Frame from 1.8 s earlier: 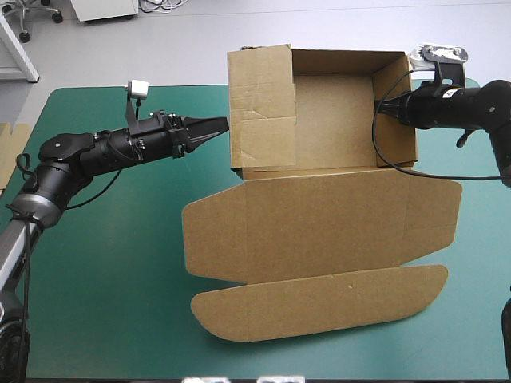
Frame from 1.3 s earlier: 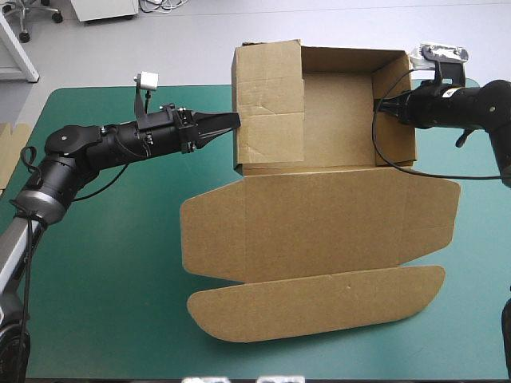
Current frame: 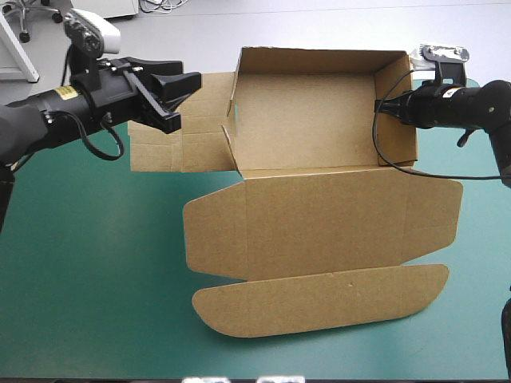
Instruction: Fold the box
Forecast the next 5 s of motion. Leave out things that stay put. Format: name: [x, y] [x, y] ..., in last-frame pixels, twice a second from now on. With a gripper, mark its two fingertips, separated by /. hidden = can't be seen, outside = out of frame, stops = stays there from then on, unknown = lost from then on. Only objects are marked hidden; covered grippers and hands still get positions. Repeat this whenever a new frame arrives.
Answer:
brown cardboard box: [305, 192] [306, 193] [306, 195] [310, 195] [318, 195] [325, 195] [332, 194] [331, 194] [328, 193] [322, 190] [321, 189]
left gripper: [182, 67]/[200, 81] [77, 104]/[90, 120] [140, 131]/[145, 139] [189, 138]/[190, 143] [224, 131]/[226, 136] [243, 123]/[244, 129] [257, 115]/[258, 122] [259, 116]/[260, 122] [253, 117]/[253, 124] [245, 115]/[245, 122] [251, 108]/[251, 115]

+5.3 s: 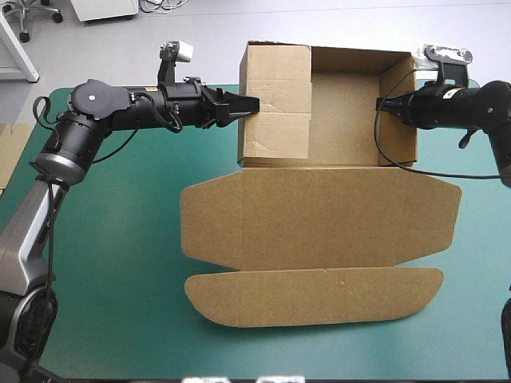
brown cardboard box: [320, 189] [299, 198] [292, 204] [292, 212] [294, 222] [293, 226] [295, 223] [298, 225] [294, 231] [290, 235] [288, 232]
left gripper: [259, 101]/[259, 109] [242, 105]/[241, 113] [232, 117]/[227, 122] [227, 127]/[219, 130] [224, 135]/[215, 136] [223, 139]/[214, 140] [226, 140]/[217, 140] [227, 144]/[217, 144] [224, 149]/[215, 150] [225, 152]/[217, 153] [224, 154]/[217, 154]
right gripper: [391, 114]/[400, 115] [369, 119]/[377, 120] [360, 122]/[369, 123] [353, 127]/[362, 128] [347, 133]/[356, 133] [341, 136]/[350, 136] [342, 134]/[351, 134] [345, 138]/[354, 138] [341, 144]/[350, 144] [339, 150]/[347, 150] [336, 153]/[344, 153]

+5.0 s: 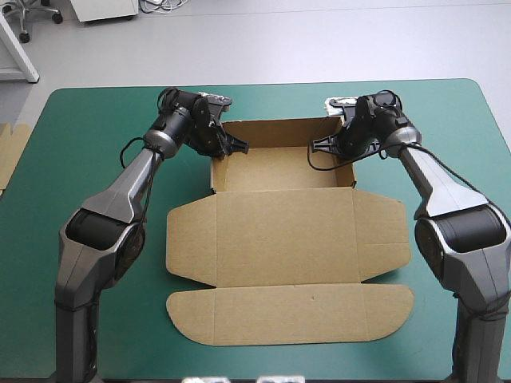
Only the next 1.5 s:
left gripper: [224, 154]/[217, 154] [224, 155]/[217, 155] [227, 156]/[212, 154] [230, 157]/[205, 152]
right gripper: [336, 153]/[344, 153] [335, 152]/[343, 152] [330, 153]/[347, 151] [324, 154]/[352, 151]

